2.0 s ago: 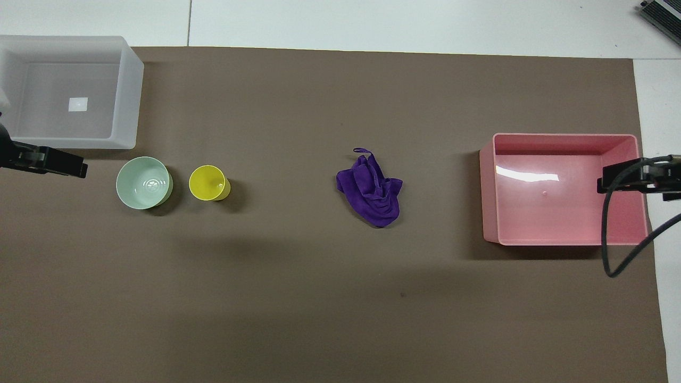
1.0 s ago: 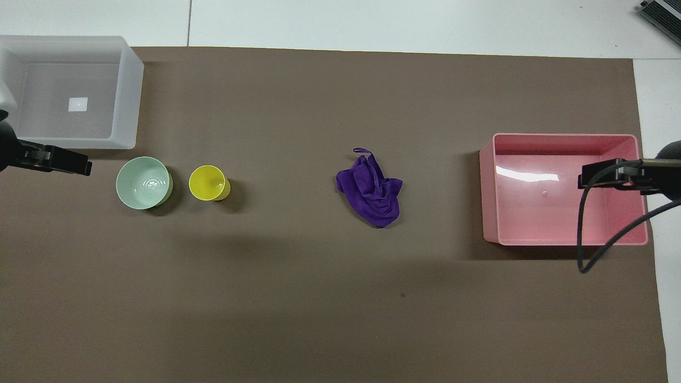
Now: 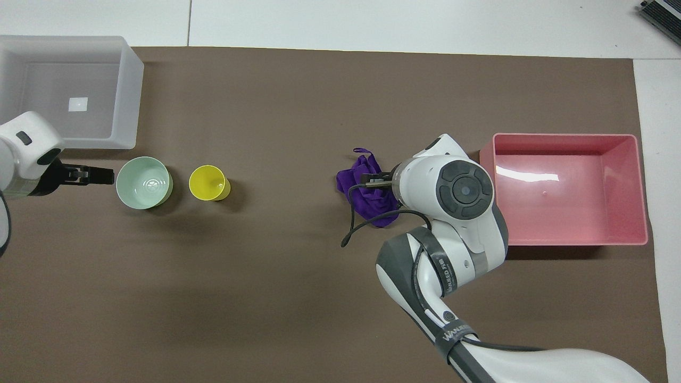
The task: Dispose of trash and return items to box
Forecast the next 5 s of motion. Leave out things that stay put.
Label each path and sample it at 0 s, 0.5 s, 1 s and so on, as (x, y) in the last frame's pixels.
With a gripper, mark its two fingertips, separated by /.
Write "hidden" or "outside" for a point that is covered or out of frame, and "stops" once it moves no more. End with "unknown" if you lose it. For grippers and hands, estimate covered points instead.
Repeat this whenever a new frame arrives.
pale green bowl: (145, 183) (145, 183) (145, 183) (146, 180) (124, 150) (82, 101) (61, 75) (68, 80) (82, 95) (83, 98) (84, 100)
purple cloth: (369, 191) (369, 191) (373, 191) (412, 186) (485, 183) (570, 187) (560, 192) (544, 193) stops
robot's left gripper: (110, 177)/(64, 176) (132, 181)/(91, 182) (147, 181)/(111, 184) (137, 183)/(128, 183) (95, 160)/(94, 160) (50, 106)/(49, 106) (30, 73)/(29, 73) (42, 82)/(42, 83) (58, 101)/(57, 101) (67, 99)/(50, 102) (64, 94)/(19, 97)
robot's right gripper: (412, 180)/(372, 179) (392, 183)/(356, 184) (382, 185)/(369, 185) (411, 177)/(407, 177) (504, 164)/(498, 163) (599, 172)/(593, 172) (571, 185)/(566, 185) (557, 184)/(547, 183) (574, 175)/(534, 169) (589, 175)/(542, 166) (680, 195)/(617, 185)

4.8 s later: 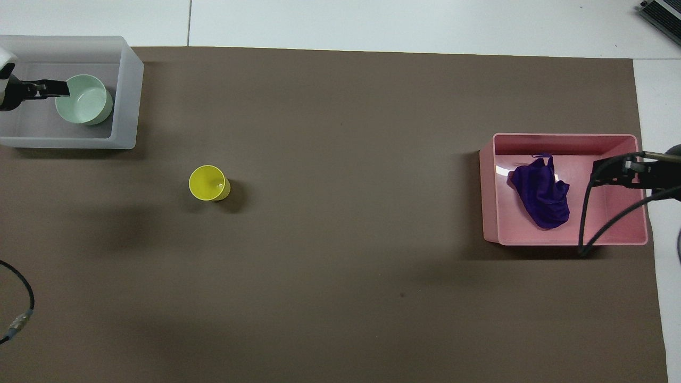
yellow cup: (210, 183) (210, 183) (210, 183) (210, 183) (209, 182) (142, 137) (76, 95) (64, 88) (70, 92) (76, 100) (74, 101)
robot's left gripper: (64, 92)/(22, 96) (93, 118)/(48, 118) (176, 158)/(135, 155) (207, 179)/(171, 176) (198, 180)/(193, 180) (136, 139)/(134, 139) (54, 97)/(53, 98) (34, 85)/(33, 86) (52, 95)/(51, 96) (66, 99)/(48, 103) (79, 93)/(35, 93)
robot's right gripper: (654, 193)/(596, 181) outside/(623, 187) outside/(623, 189) stops

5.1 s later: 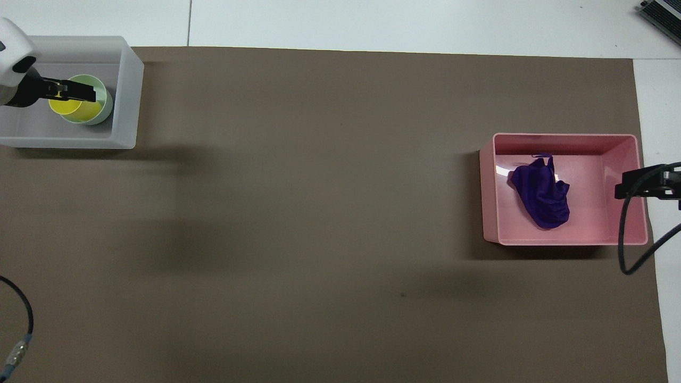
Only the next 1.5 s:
robot's left gripper: (91, 97)/(46, 94) (135, 137)/(88, 126) (97, 161)/(43, 148) (94, 162)/(40, 148)
robot's right gripper: (680, 203)/(620, 192) (666, 200)/(604, 193) stops

